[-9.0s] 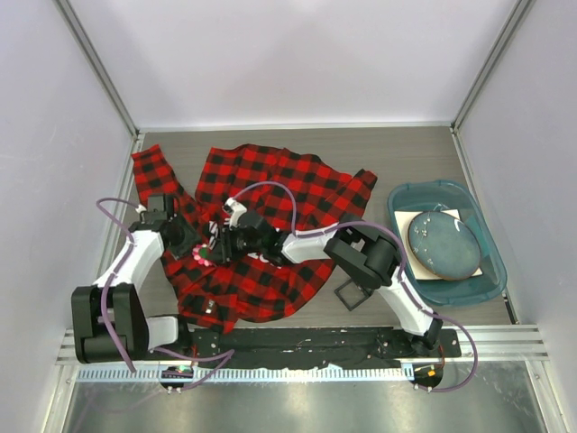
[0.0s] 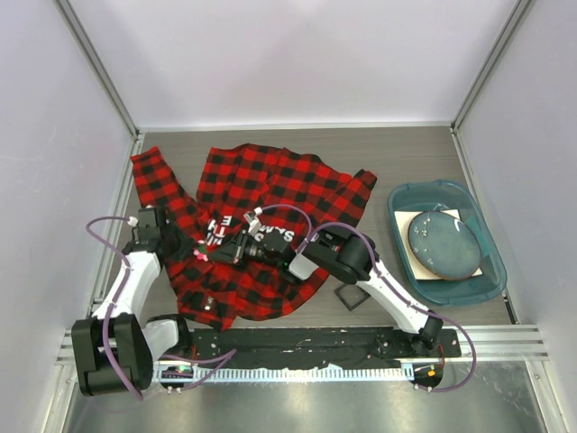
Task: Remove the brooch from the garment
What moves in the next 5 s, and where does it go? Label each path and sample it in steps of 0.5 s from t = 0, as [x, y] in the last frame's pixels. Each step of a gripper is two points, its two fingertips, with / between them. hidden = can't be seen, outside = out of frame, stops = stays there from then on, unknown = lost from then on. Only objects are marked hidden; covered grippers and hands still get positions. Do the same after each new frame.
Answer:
robot's left gripper: [195, 246]/[197, 244] [197, 238]/[197, 238] [199, 236]/[199, 236] [200, 236]/[200, 236] [200, 237]/[200, 237] [200, 237]/[200, 237] [200, 237]/[200, 237] [204, 237]/[204, 237] [204, 238]/[204, 238] [197, 253]/[212, 239] [199, 253]/[212, 240]
robot's right gripper: [210, 256]/[210, 256] [226, 251]/[232, 250] [213, 232]/[219, 229] [214, 230]/[216, 229] [211, 229]/[215, 227] [208, 228]/[211, 227] [210, 230]/[211, 230] [215, 236]/[216, 235] [222, 229]/[227, 228] [220, 228]/[225, 227] [214, 236]/[218, 234]

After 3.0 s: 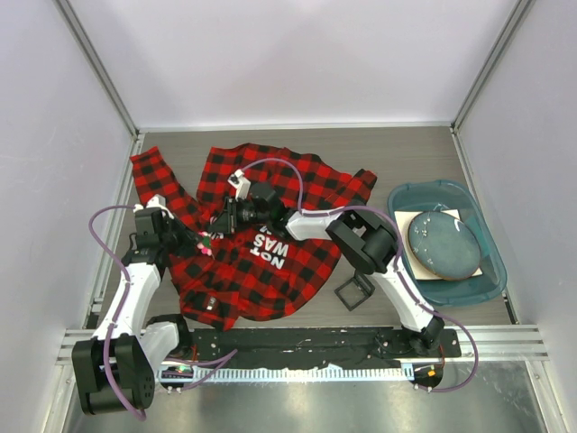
pink flower brooch: [204, 244] [206, 244] [208, 245] [208, 251] [208, 257] [210, 259] stops
robot's left gripper: [200, 237]/[200, 237] [204, 237]/[204, 237] [204, 238]/[204, 238] [197, 253]/[212, 239] [199, 254]/[212, 240] [206, 254]/[213, 246] stops
robot's right gripper: [210, 230]/[211, 230] [215, 235]/[216, 235] [222, 230]/[227, 228] [220, 228]/[225, 227] [214, 235]/[218, 234] [214, 239]/[218, 238] [213, 240]/[218, 239] [212, 245]/[217, 244] [213, 247]/[217, 246] [217, 245]/[218, 245] [218, 241]/[218, 241]

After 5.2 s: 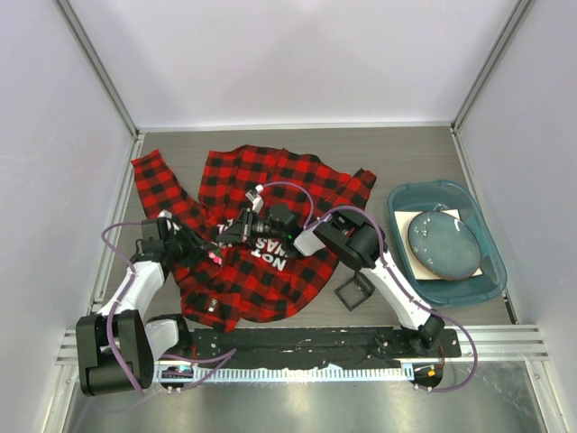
robot's left gripper: [208, 254]/[215, 246] [212, 253]/[217, 245] [209, 257]/[219, 243] [210, 256]/[219, 243] [215, 254]/[219, 249] [218, 250]/[218, 250] [220, 248]/[221, 247] [219, 246]/[220, 246] [220, 244]/[220, 244] [220, 246]/[223, 243] [209, 254]/[221, 239]
robot's right gripper: [217, 239]/[217, 239] [217, 238]/[217, 238] [216, 238]/[216, 238] [216, 243]/[216, 243] [216, 242]/[216, 242] [216, 239]/[218, 240] [219, 239]/[221, 240] [220, 237]/[220, 237] [229, 238]/[229, 238] [234, 233]/[238, 232] [231, 247]/[236, 247]

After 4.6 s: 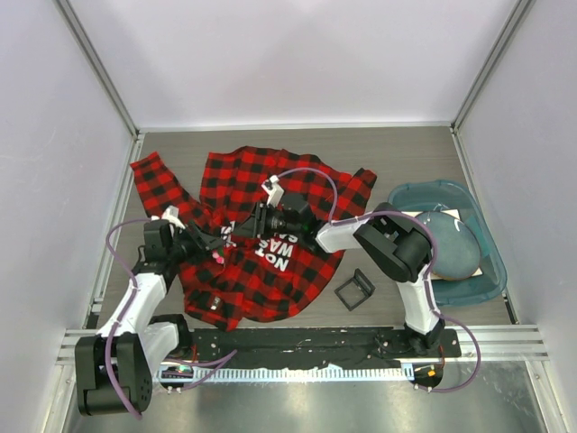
robot's left gripper: [217, 248]/[224, 241] [209, 253]/[220, 240] [216, 249]/[216, 249] [211, 255]/[218, 246] [210, 255]/[222, 243] [211, 252]/[222, 244] [215, 247]/[224, 243] [212, 250]/[221, 247] [210, 247]/[222, 243] [211, 250]/[220, 247] [211, 252]/[219, 249]
robot's right gripper: [234, 233]/[238, 233] [230, 249]/[235, 249] [228, 253]/[235, 252] [232, 254]/[235, 254] [228, 254]/[229, 254] stops

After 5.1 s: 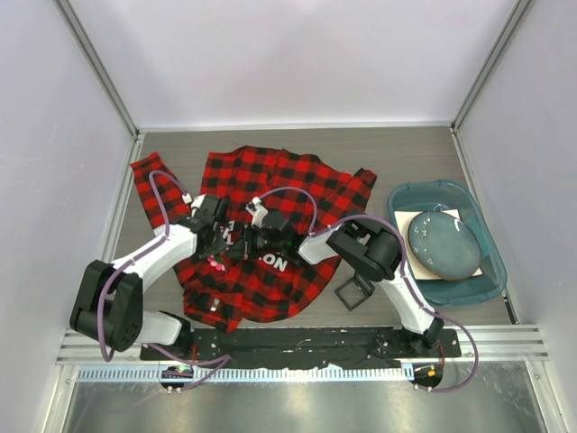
robot's right gripper: [226, 256]/[226, 256] [225, 256]/[226, 256] [227, 255]/[229, 254] [227, 254]/[227, 254] [227, 254]/[227, 254] [226, 255]/[226, 255] [226, 255]/[226, 255] [224, 256]/[224, 256] [224, 256]/[224, 256] [224, 256]/[225, 256] [231, 243]/[235, 242]

